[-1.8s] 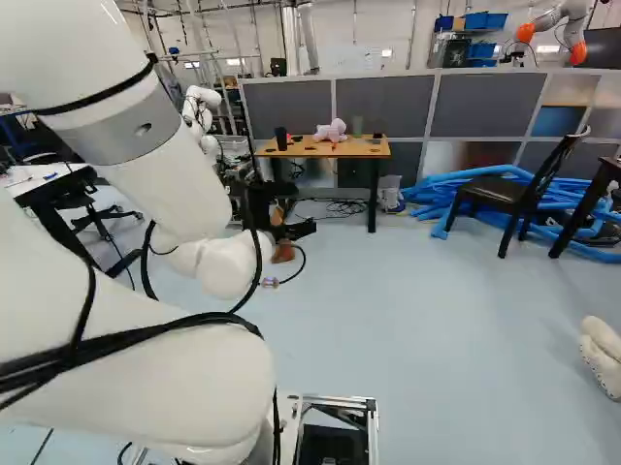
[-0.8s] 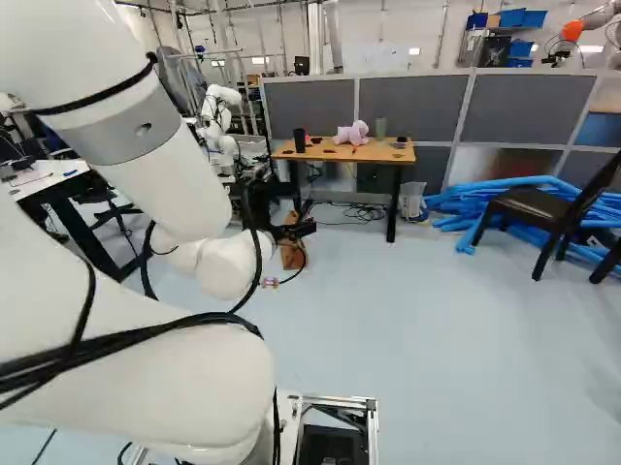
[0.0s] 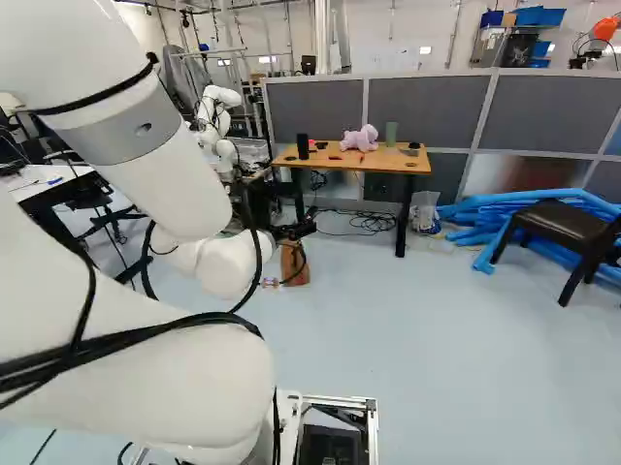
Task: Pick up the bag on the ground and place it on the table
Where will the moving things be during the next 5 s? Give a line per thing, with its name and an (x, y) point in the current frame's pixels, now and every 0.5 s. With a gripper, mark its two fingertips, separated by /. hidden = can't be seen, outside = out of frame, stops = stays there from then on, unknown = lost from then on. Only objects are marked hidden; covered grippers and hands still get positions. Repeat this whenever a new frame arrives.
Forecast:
brown paper bag: (294, 257) (292, 269) (289, 281) (288, 293) (289, 306) (291, 318) stops
black robot gripper: (314, 221)/(260, 225) (314, 221)/(260, 225) (314, 221)/(260, 225) (314, 221)/(260, 225) (314, 221)/(260, 225) (315, 220)/(261, 224) (325, 213)/(271, 217) (320, 211)/(269, 214) (310, 211)/(264, 213) (304, 215)/(260, 216) (301, 220)/(259, 221)

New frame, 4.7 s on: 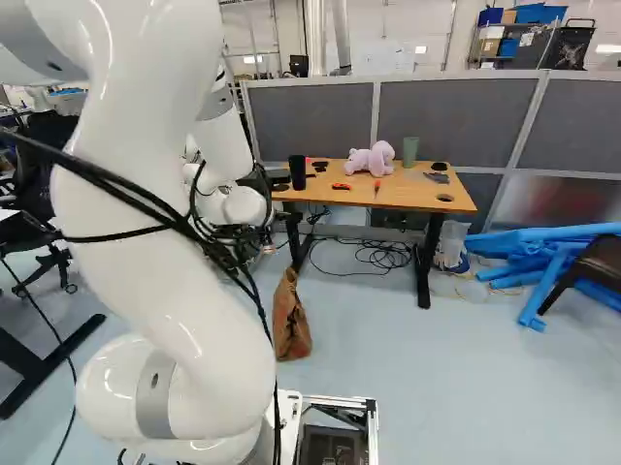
black robot gripper: (302, 216)/(259, 217) (300, 223)/(258, 224) (299, 230)/(260, 231) (300, 238)/(262, 238) (301, 245)/(265, 245) (302, 252)/(267, 251) (304, 258)/(270, 257) (306, 265)/(273, 263) (307, 274)/(275, 270) (309, 282)/(277, 277) (309, 288)/(278, 283)

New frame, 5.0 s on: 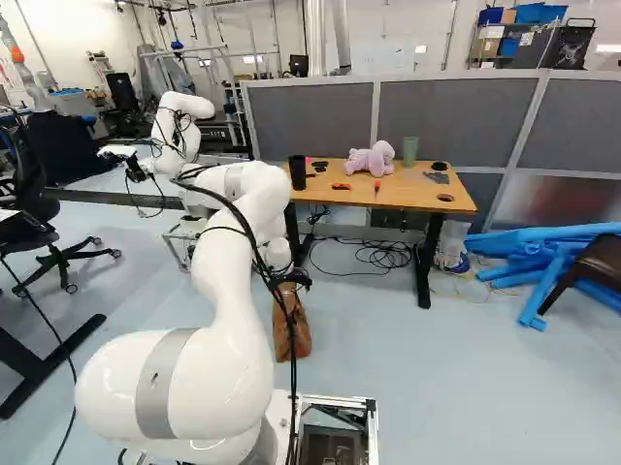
brown paper bag: (291, 321) (291, 323) (292, 324) (293, 325) (296, 323) (299, 321) (301, 318) (301, 312) (299, 307) (297, 300) (297, 294)
black robot gripper: (309, 288)/(278, 283) (310, 293)/(278, 288) (310, 297)/(280, 293) (309, 301)/(281, 297) (304, 301)/(285, 297) (300, 300)/(288, 298) (296, 298)/(291, 297) (294, 291)/(289, 290) (292, 285)/(288, 284) (291, 279)/(286, 278) (290, 272)/(285, 272)

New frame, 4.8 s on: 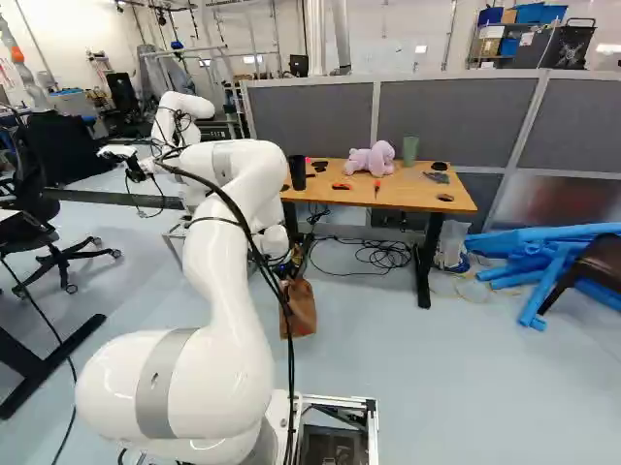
brown paper bag: (297, 296) (296, 291) (296, 285) (294, 279) (293, 273) (292, 266) (292, 260) (290, 257) (289, 257) (287, 255) (286, 252)
black robot gripper: (290, 275)/(285, 274) (289, 269)/(284, 268) (287, 262)/(283, 261) (286, 255)/(282, 254) (285, 248)/(281, 247) (284, 241)/(279, 241) (283, 235)/(278, 234) (282, 232)/(277, 231) (280, 232)/(275, 231) (279, 227)/(274, 227) (278, 223)/(273, 223)

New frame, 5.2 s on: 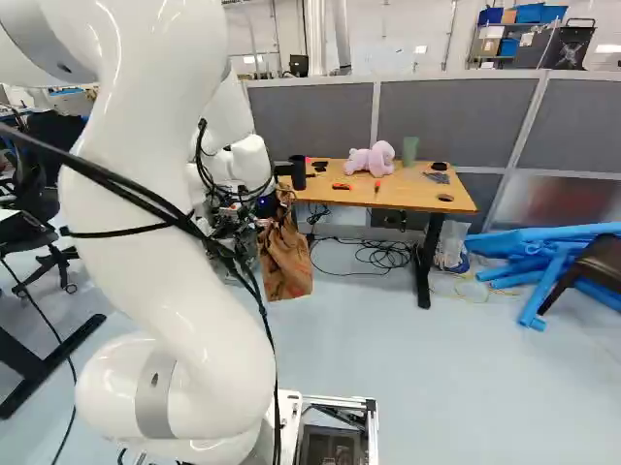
brown paper bag: (285, 250) (284, 243) (284, 236) (284, 229) (282, 221) (281, 213) (279, 206) (278, 199) (277, 191) stops
black robot gripper: (278, 220)/(273, 220) (277, 211)/(272, 211) (276, 202)/(271, 202) (275, 193)/(270, 193) (273, 185)/(269, 185) (272, 174)/(267, 174) (270, 166)/(265, 166) (268, 157)/(263, 157) (266, 147)/(261, 147) stops

